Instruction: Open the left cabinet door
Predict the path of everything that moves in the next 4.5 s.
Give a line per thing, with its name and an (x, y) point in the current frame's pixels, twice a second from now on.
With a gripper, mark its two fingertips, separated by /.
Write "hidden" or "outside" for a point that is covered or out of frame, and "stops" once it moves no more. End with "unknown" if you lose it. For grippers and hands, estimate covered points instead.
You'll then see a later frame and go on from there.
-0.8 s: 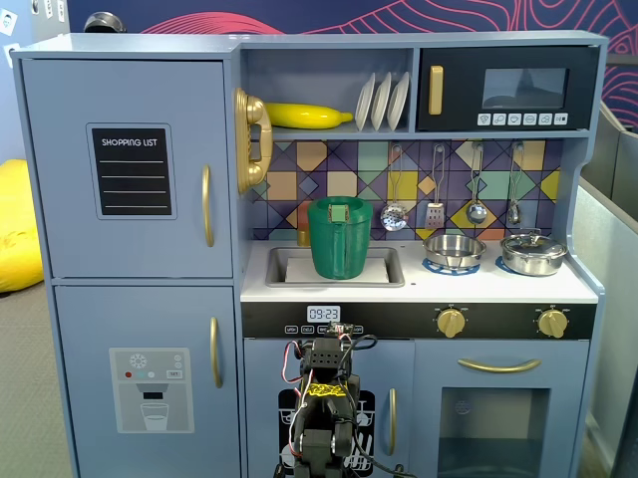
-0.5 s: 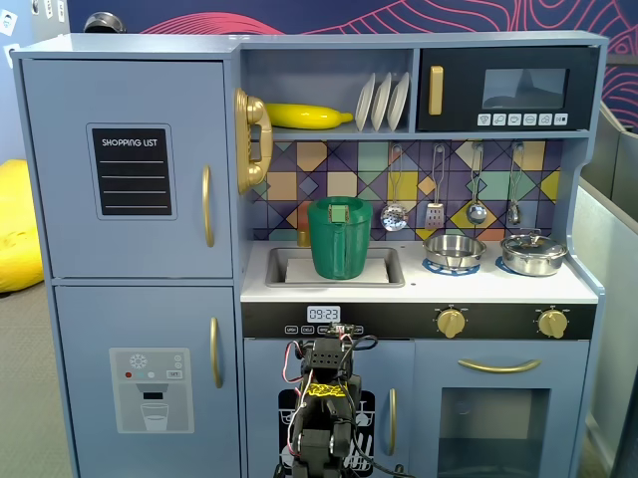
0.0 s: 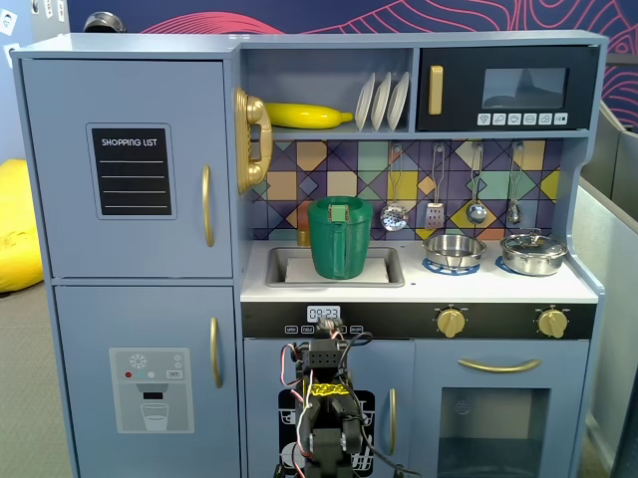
blue cabinet door with shopping list: (128, 168) (128, 168) (128, 168) (127, 170) (123, 177) (121, 177) (121, 177) (90, 188) (77, 192) (76, 192)
gripper: (332, 416)/(331, 416) (243, 271)/(234, 274) (218, 223)/(207, 227) (202, 216)/(191, 221) (160, 223)/(151, 229) (231, 234)/(224, 238) (226, 227)/(225, 227) (147, 250)/(147, 250) (253, 290)/(253, 290) (333, 400)/(332, 400)

